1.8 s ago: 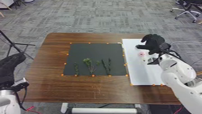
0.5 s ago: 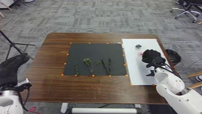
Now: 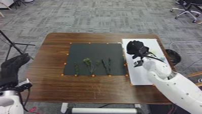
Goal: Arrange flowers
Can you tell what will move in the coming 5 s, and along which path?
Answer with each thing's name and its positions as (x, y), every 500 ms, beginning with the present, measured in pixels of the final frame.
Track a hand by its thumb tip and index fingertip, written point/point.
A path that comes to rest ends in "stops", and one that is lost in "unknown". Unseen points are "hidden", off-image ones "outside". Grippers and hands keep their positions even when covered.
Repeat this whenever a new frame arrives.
white flower: hidden (119, 32) hidden (74, 63) (73, 68) (71, 68) (70, 73) (70, 74) (70, 74) hidden hidden
left hand: (30, 58)/(28, 54) (34, 57)/(32, 53) (34, 56)/(33, 51) (36, 55)/(33, 50) (38, 54)/(35, 49) (39, 53)/(37, 48) stops
right hand: (128, 53)/(128, 50) (118, 31)/(117, 29) (84, 46)/(83, 43) (71, 62)/(69, 60) (71, 68)/(68, 66) (72, 69)/(68, 67) (68, 71)/(65, 69) (65, 73)/(64, 66) (62, 72)/(61, 67) (63, 79)/(63, 74) (64, 77)/(64, 73)

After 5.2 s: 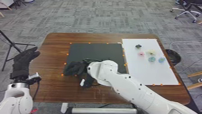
pale teal flower: (152, 59) (152, 59) hidden (152, 59) (152, 59) (152, 59) (145, 57) (128, 52) (110, 46) (95, 50) (80, 58)
left hand: (40, 53)/(38, 47) (40, 54)/(37, 48) (39, 55)/(36, 50) (39, 56)/(37, 50) (41, 57)/(38, 52) (41, 58)/(39, 53) (41, 58)/(38, 53) (40, 58)/(37, 53) (39, 58)/(36, 53) (39, 57)/(37, 52) (41, 55)/(38, 50)
right hand: (65, 75)/(64, 73) (67, 73)/(62, 70) (100, 21)/(98, 10) (150, 33)/(155, 19) (150, 54)/(152, 45) (150, 60)/(152, 52) (143, 60)/(144, 54) (127, 54)/(126, 49) (110, 48)/(109, 44) (95, 50)/(93, 48) (81, 58)/(78, 56)

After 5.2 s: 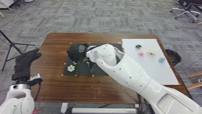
pale teal flower: (75, 62) (80, 57) (73, 62) (76, 60) stops
right hand: (75, 62)/(72, 60) (80, 57)/(78, 55) (74, 62)/(71, 60) (77, 61)/(74, 59) (77, 58)/(73, 54) (74, 55)/(70, 47) (71, 51)/(68, 39) (100, 44)/(98, 30) (140, 42)/(141, 31) (155, 57)/(157, 48) (155, 64)/(157, 57)

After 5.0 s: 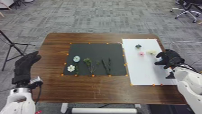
blue flower: (162, 60) (163, 61) hidden (114, 50) hidden hidden hidden hidden (86, 59) (85, 59) (84, 59)
left hand: (41, 57)/(39, 51) (41, 56)/(39, 51) (39, 56)/(36, 51) (36, 54)/(34, 49) (38, 53)/(36, 48) (41, 53)/(39, 48) stops
right hand: (155, 64)/(157, 57) (161, 64)/(161, 60) (157, 57)/(156, 54) (120, 50)/(118, 48) (92, 52)/(89, 49) (77, 55)/(75, 52) (78, 58)/(75, 55) (82, 57)/(78, 54) (85, 57)/(81, 53) (92, 43)/(89, 39) (109, 29)/(107, 19)

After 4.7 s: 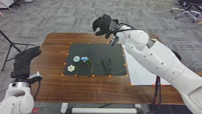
right hand: (96, 34)/(94, 30) (118, 25)/(116, 12) (132, 47)/(132, 37) (136, 57)/(137, 50) (142, 57)/(141, 53) (137, 55)/(137, 52) (116, 46)/(114, 44) (94, 59)/(92, 57) (90, 62)/(87, 60) (93, 61)/(89, 58) (95, 61)/(91, 59)

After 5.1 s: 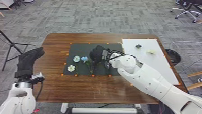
pale yellow flower: (151, 52) (151, 52) hidden (151, 52) (151, 52) (151, 52) (135, 47) (119, 42) (108, 47) (105, 53) (105, 54)
left hand: (44, 52)/(43, 48) (44, 53)/(43, 48) (44, 53)/(43, 48) (46, 56)/(44, 51) (46, 56)/(44, 51) (46, 56)/(44, 51) (46, 55)/(45, 50) (47, 55)/(45, 50) (48, 55)/(46, 50) (49, 55)/(47, 50) (50, 54)/(48, 50)
right hand: (95, 61)/(92, 59) (95, 61)/(92, 56) (99, 37)/(99, 31) (138, 36)/(140, 27) (150, 47)/(153, 39) (150, 56)/(153, 50) (136, 50)/(137, 45) (122, 44)/(122, 40) (111, 49)/(110, 44) (108, 55)/(106, 51) (108, 55)/(107, 51)

